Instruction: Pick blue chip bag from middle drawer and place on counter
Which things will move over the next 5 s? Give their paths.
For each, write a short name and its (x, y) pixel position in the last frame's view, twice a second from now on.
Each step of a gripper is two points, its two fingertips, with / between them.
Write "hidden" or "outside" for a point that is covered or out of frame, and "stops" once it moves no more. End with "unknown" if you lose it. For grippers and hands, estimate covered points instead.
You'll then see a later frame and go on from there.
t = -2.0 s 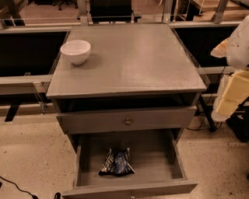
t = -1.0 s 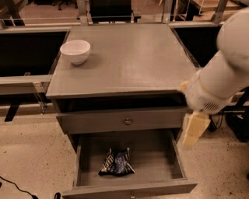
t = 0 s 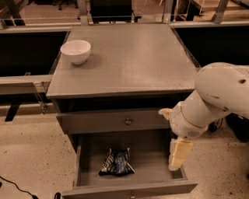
robot gripper: (173, 168)/(160, 112) (148, 176)/(141, 123) (134, 182)/(129, 131) (128, 186)/(125, 136) (129, 185)/(129, 140) (130, 185)/(133, 143) (126, 183)/(131, 145) (126, 179)/(135, 144) (126, 176)/(137, 143) (123, 174)/(133, 142) (119, 166)/(127, 143)

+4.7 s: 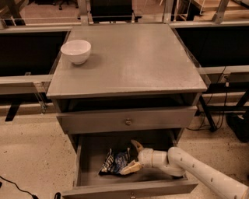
blue chip bag: (117, 163) (116, 161) (115, 158) (114, 155) (113, 155) (112, 157) (113, 151) (116, 139) (119, 118) (126, 92) (140, 61)
robot gripper: (121, 173)/(132, 141) (118, 163)/(125, 145) (117, 156)/(122, 146) (118, 151)/(119, 146) (118, 150)/(119, 147) (118, 151)/(118, 148) (120, 144)/(120, 141) (124, 130)/(124, 127) (127, 107)/(127, 102) (134, 80)/(135, 74) (149, 49)/(151, 44)

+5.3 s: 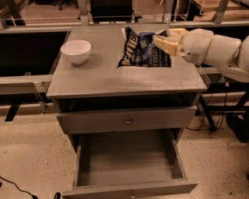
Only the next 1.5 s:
blue chip bag: (146, 50) (146, 52) (147, 68) (148, 69)
robot gripper: (154, 38)/(156, 34) (153, 41)/(156, 36) (147, 45)/(154, 36) (148, 58)/(173, 22)

